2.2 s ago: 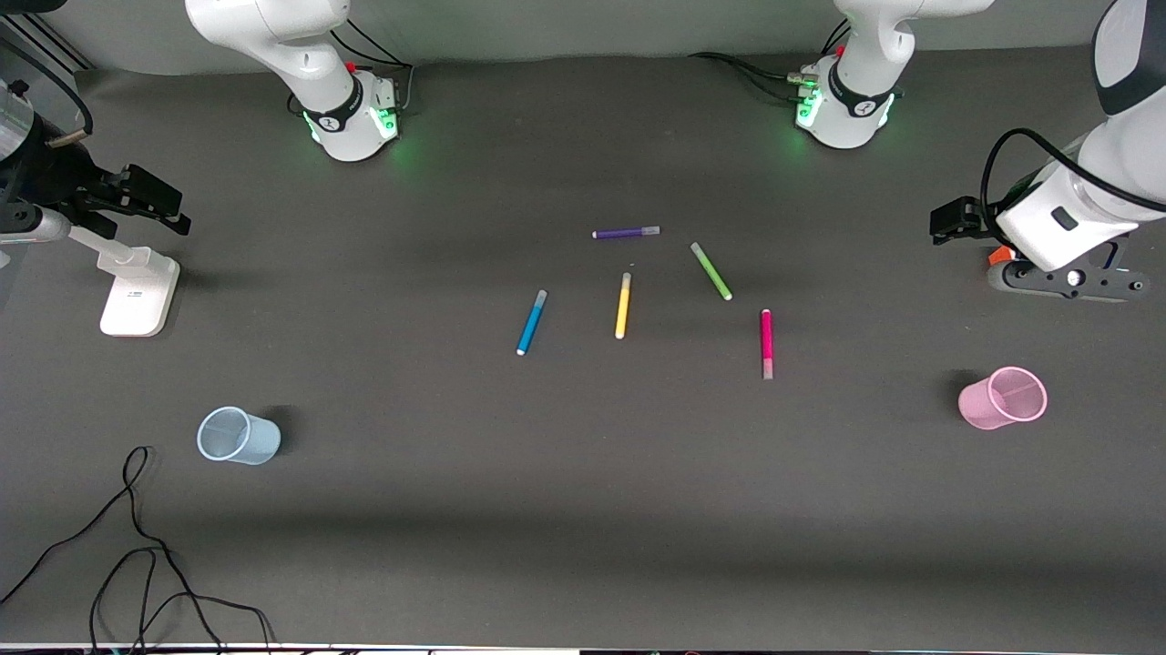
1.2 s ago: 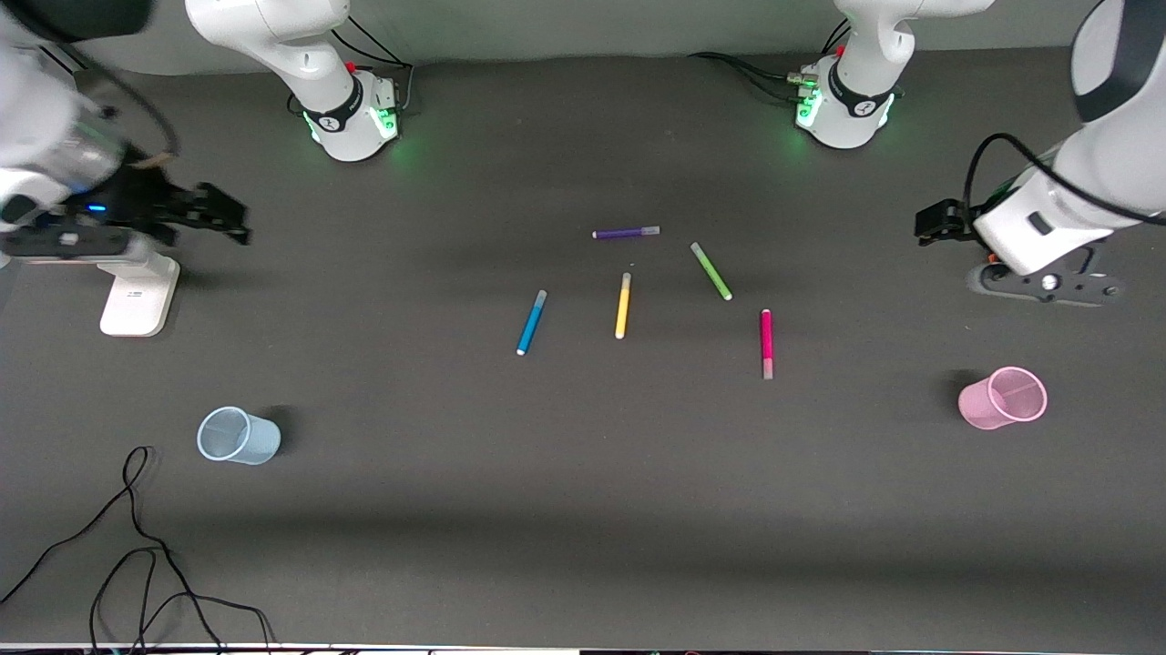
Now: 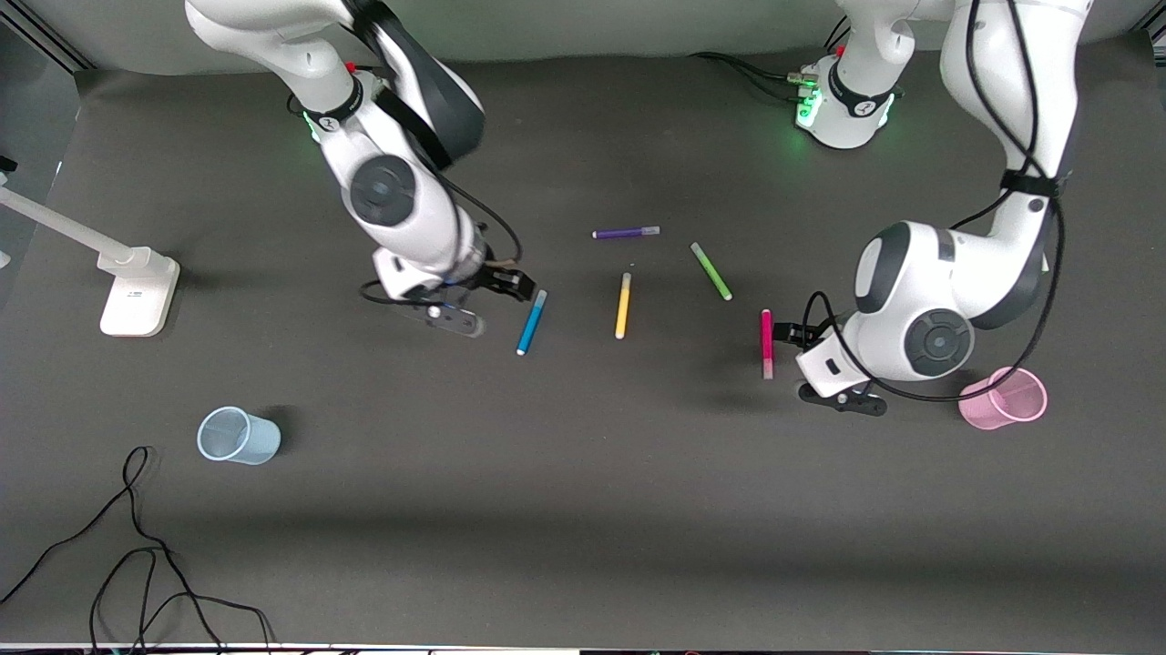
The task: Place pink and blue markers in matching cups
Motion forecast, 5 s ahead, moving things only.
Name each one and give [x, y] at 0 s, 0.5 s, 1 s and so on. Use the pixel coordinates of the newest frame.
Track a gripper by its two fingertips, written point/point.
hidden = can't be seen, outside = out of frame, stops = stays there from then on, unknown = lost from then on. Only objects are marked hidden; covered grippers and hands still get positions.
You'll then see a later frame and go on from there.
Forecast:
blue marker: [530, 322] [530, 322] [530, 322] [530, 322] [525, 327] [508, 337] hidden [226, 429] [196, 441] [203, 445] [211, 449]
pink marker: [767, 342] [767, 342] [767, 342] hidden [763, 344] [786, 349] [876, 360] [1004, 382] [1077, 389] hidden hidden
robot's left gripper: [782, 336]/[833, 346] [754, 332]/[803, 338] [741, 335]/[786, 340] [741, 335]/[772, 339] [752, 340]/[761, 341] [766, 347]/[775, 348] [870, 357]/[880, 359] [1003, 371]/[1014, 376] [1082, 376]/[1092, 384] [1084, 390]/[1092, 399] [1077, 373]/[1084, 382]
robot's right gripper: [468, 279]/[520, 294] [504, 298]/[549, 313] [505, 316]/[543, 326] [514, 328]/[534, 334] [517, 337]/[525, 340] [465, 359]/[474, 362] [299, 409]/[310, 412] [208, 438]/[220, 438] [195, 456]/[207, 454] [202, 465]/[214, 463] [207, 466]/[218, 464]

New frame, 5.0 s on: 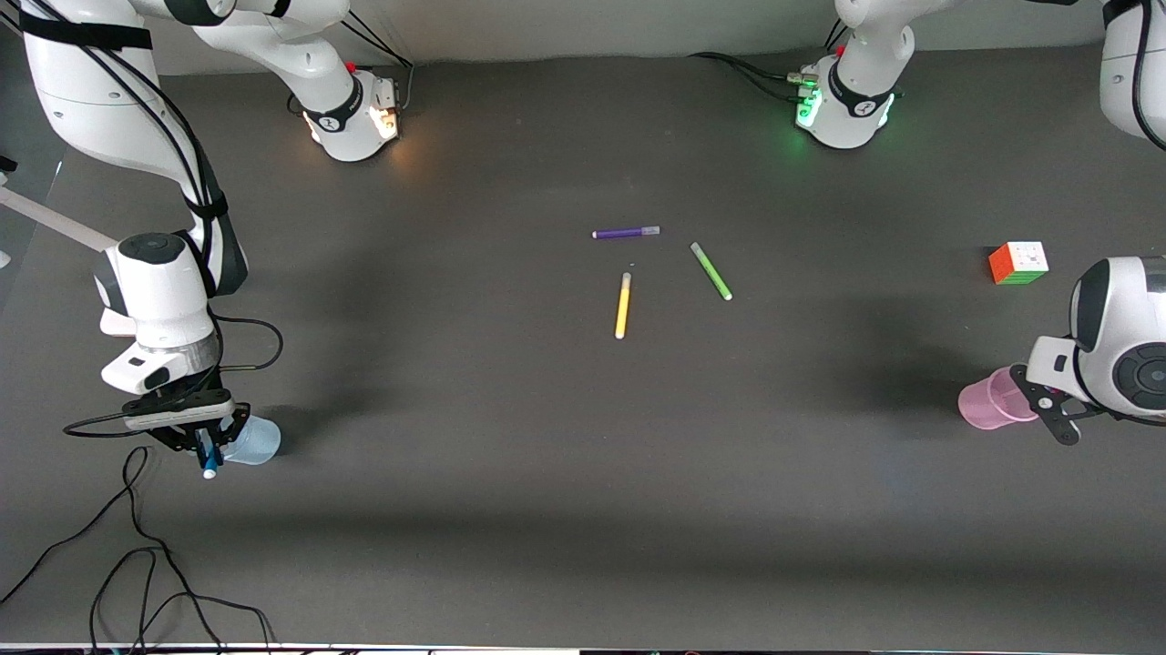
blue marker: [211, 449] [235, 438] stops
pink marker: hidden hidden [1069, 384] [1064, 382] hidden hidden [1015, 389] stops
robot's left gripper: [1077, 372]/[1084, 381] [1069, 368]/[1075, 378] [1053, 375]/[1059, 384] [1053, 374]/[1060, 385] [1043, 357]/[1072, 404] [1075, 369]/[1123, 421] [1075, 361]/[1147, 411] [1040, 331]/[1121, 359] [996, 326]/[1074, 334] [979, 297]/[1057, 304] [936, 272]/[1015, 276]
robot's right gripper: [206, 466]/[219, 463] [179, 466]/[237, 456] [173, 464]/[238, 455] [210, 451]/[272, 451] [190, 417]/[251, 414] [151, 340]/[214, 334] [126, 300]/[189, 292] [123, 287]/[189, 279] stops

